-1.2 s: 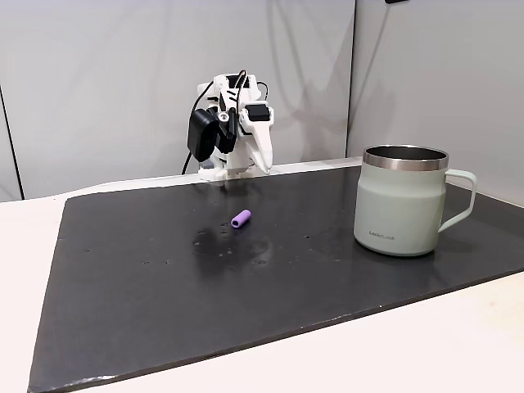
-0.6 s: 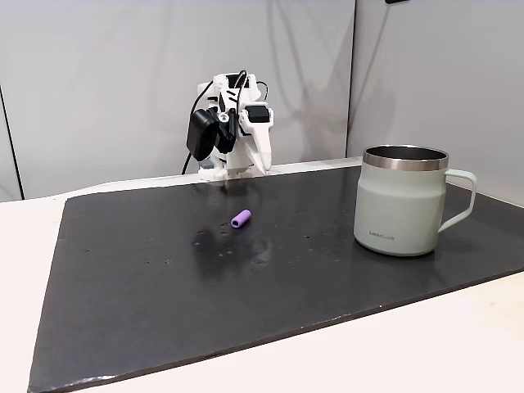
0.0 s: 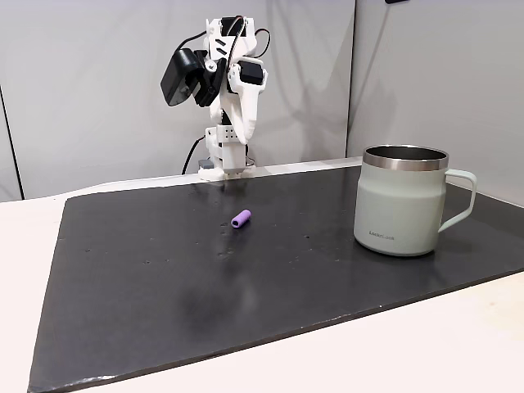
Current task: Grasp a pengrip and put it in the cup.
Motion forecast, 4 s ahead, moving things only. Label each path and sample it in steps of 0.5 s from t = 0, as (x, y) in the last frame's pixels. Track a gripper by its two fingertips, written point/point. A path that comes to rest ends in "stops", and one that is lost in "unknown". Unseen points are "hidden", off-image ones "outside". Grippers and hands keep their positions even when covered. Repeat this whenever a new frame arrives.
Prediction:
purple pen grip: (241, 219) (241, 219) (241, 219) (238, 214) (234, 209) (267, 192) (323, 168) (380, 143) hidden
white robot gripper: (245, 144)/(249, 138) (235, 171)/(254, 171) (223, 202)/(247, 209) (224, 208)/(243, 215) (227, 207)/(240, 213) (262, 194)/(274, 197) (318, 172)/(331, 171) (373, 150)/(389, 145) (403, 138)/(430, 122)

